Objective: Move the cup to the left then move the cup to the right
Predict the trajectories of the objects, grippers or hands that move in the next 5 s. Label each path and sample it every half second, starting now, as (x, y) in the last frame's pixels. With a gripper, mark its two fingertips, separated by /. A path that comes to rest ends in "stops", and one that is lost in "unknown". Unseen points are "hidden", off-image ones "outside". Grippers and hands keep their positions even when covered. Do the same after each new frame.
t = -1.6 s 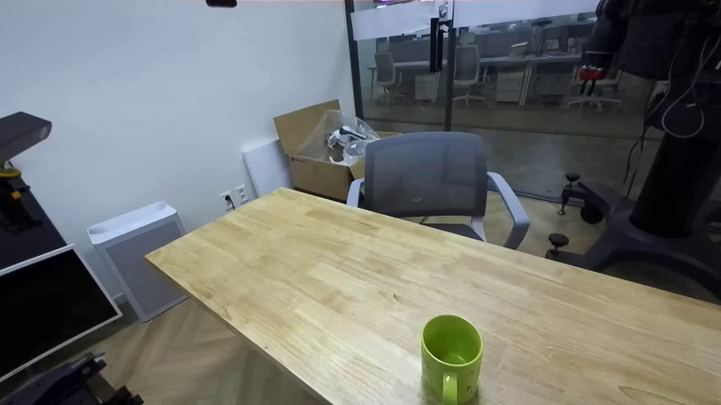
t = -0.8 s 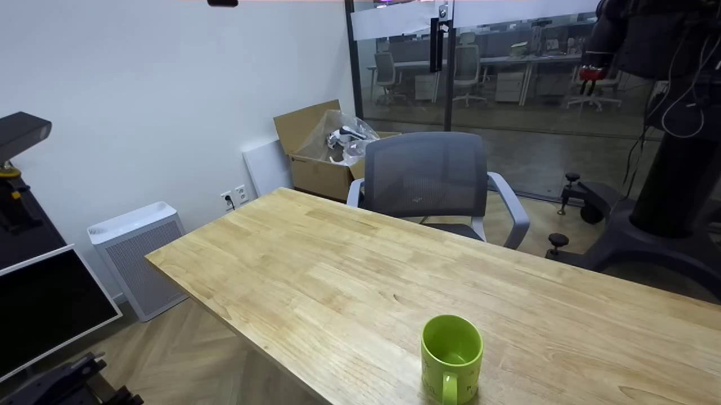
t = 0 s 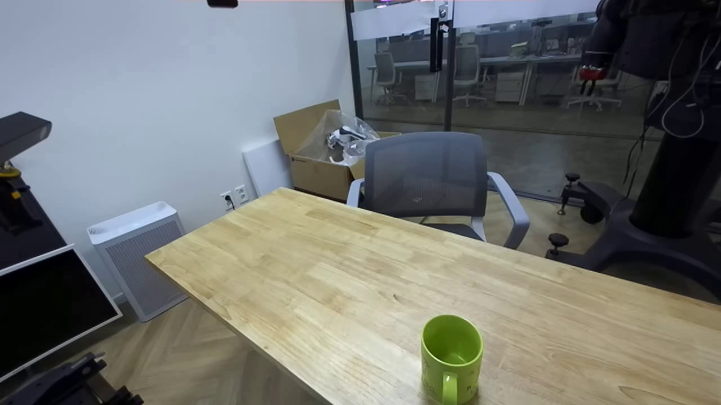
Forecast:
gripper: outside/(229, 3) (362, 48)/(296, 55) (434, 166)/(365, 149) (461, 241)/(398, 215) (464, 250)/(404, 224) (464, 250)/(404, 224) (459, 282)/(401, 251) (457, 336)/(402, 298) (464, 347)/(413, 310) (448, 336)/(402, 305) (426, 328)/(383, 299)

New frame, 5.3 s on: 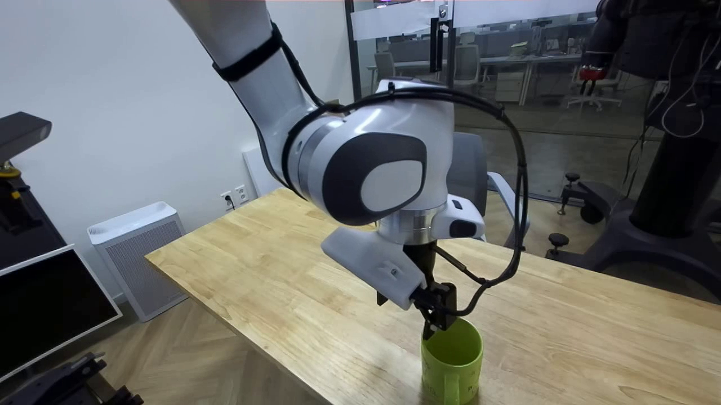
green mug: (452, 360) (452, 362) (449, 376) (445, 392) (455, 372) (462, 333) (435, 308) (411, 309) (407, 313) (407, 318) (407, 320)
gripper: (427, 334)/(385, 303) (440, 355)/(395, 319) (436, 370)/(409, 347) (422, 378)/(417, 373) (432, 353)/(427, 349) (447, 313)/(442, 310) (417, 293)/(413, 291) (394, 292)/(389, 290) (388, 309)/(384, 307) (407, 314)/(387, 303) (429, 295)/(390, 277)

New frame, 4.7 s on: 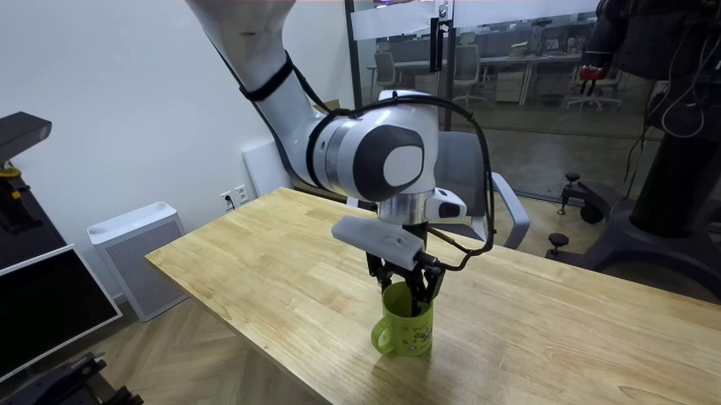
green mug: (407, 320) (407, 320) (407, 320) (407, 320) (407, 320) (407, 320) (407, 320) (409, 322) (412, 326) (419, 320) (406, 300)
gripper: (415, 313)/(388, 299) (430, 281)/(390, 265) (421, 256)/(382, 241) (409, 273)/(374, 256) (402, 292)/(368, 272) (406, 300)/(372, 279) (406, 314)/(372, 291) (398, 321)/(380, 308) (394, 321)/(390, 319) (409, 302)/(405, 299) (396, 289)/(392, 287)

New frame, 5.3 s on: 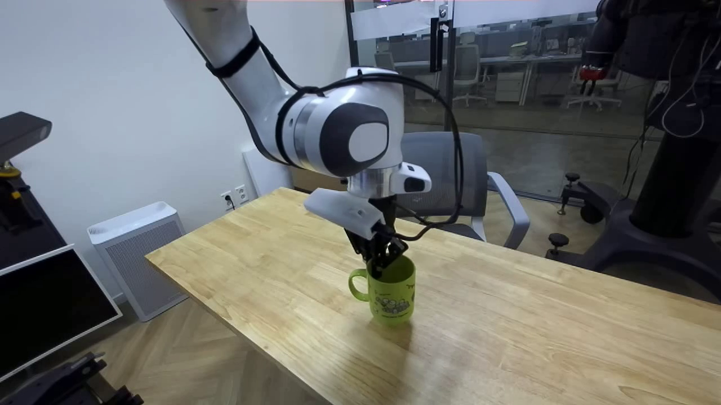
green mug: (388, 290) (358, 275) (352, 277) (351, 284) stops
gripper: (376, 277)/(373, 275) (346, 262)/(342, 260) (335, 271)/(332, 269) (336, 276)/(333, 274) (353, 278)/(335, 271) (368, 255)/(335, 245) (370, 201)/(337, 194) (364, 208)/(333, 199) (354, 239)/(324, 228) (350, 264)/(322, 251) (348, 276)/(320, 262)

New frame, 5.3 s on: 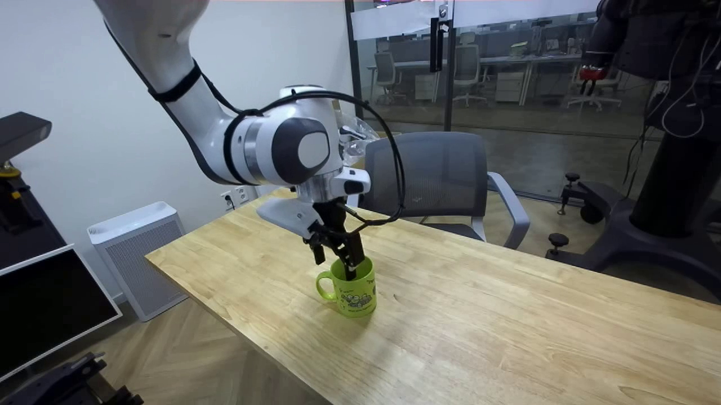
green mug: (350, 286) (350, 286) (347, 290) (350, 299) (362, 273) (399, 293) (437, 322) (458, 350) (463, 366) stops
gripper: (350, 277)/(322, 262) (346, 286)/(322, 274) (337, 294)/(327, 289) (336, 298)/(332, 295) (350, 271)/(345, 269) (375, 284)/(369, 281) (422, 319)/(416, 315) (439, 345)/(432, 341) (443, 359)/(436, 354) (442, 361)/(435, 356) (452, 360)/(431, 346)

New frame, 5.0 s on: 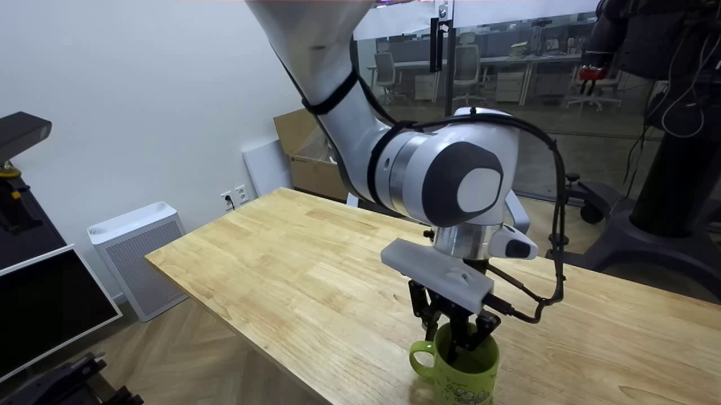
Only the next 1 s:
gripper: (452, 360)/(431, 346) (469, 351)/(424, 322) (460, 273)/(413, 253)

